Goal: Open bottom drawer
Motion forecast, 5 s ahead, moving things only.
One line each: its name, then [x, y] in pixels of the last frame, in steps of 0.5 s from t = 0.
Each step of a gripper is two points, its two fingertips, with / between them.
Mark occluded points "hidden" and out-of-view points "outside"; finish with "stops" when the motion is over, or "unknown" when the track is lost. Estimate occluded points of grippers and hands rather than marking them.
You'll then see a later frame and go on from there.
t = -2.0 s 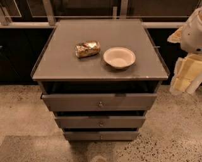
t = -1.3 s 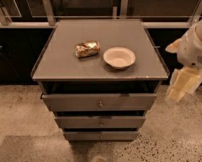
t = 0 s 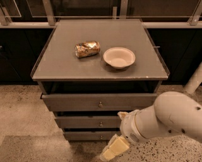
robot gripper with yellow fingers: [103, 159]/[118, 114] [103, 161]/[122, 121] [103, 161]/[121, 134] [100, 161]/[116, 142] [98, 161]/[115, 142] [99, 161]/[116, 146] [100, 161]/[117, 154] [99, 161]/[118, 153] [98, 161]/[118, 153] [98, 161]/[122, 156] [97, 159]/[124, 150]

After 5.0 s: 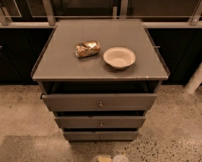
robot gripper with yellow fingers: [97, 159]/[124, 150] [98, 157]/[125, 150] [100, 160]/[125, 150] [102, 161]/[125, 149] [105, 159]/[129, 144] [107, 156]/[130, 142] [110, 156]/[132, 141] [115, 151]/[135, 136] [116, 150]/[136, 134] [118, 145]/[136, 130] [118, 144]/[136, 129]

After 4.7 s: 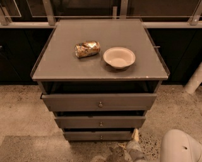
robot gripper with yellow fingers: [118, 144]/[136, 129] [118, 144]/[136, 128] [118, 144]/[136, 128] [118, 145]/[134, 128] [116, 145]/[132, 128] [115, 144]/[131, 128] [117, 144]/[131, 128] [119, 145]/[131, 128] [118, 147]/[130, 129] [117, 148]/[129, 129] [117, 149]/[129, 129]

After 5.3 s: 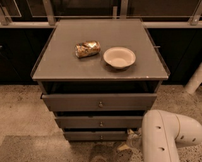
grey drawer with small knob: [101, 135] [101, 135] [101, 135] [101, 136] [101, 137] [101, 138] [101, 139] stops
robot gripper with yellow fingers: [117, 149]/[129, 129] [116, 152]/[125, 129] [115, 155]/[123, 129] [115, 157]/[122, 130] [116, 158]/[122, 131] [116, 161]/[122, 133] [117, 160]/[123, 135] [116, 160]/[122, 133] [115, 159]/[120, 132] [116, 161]/[121, 134] [116, 161]/[121, 136]

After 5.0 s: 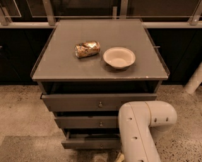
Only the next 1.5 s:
grey drawer with small knob: [101, 140] [101, 143] [101, 146] [101, 146]
robot gripper with yellow fingers: [116, 161]/[121, 136] [116, 161]/[118, 141] [116, 161]/[116, 148] [118, 161]/[118, 156]

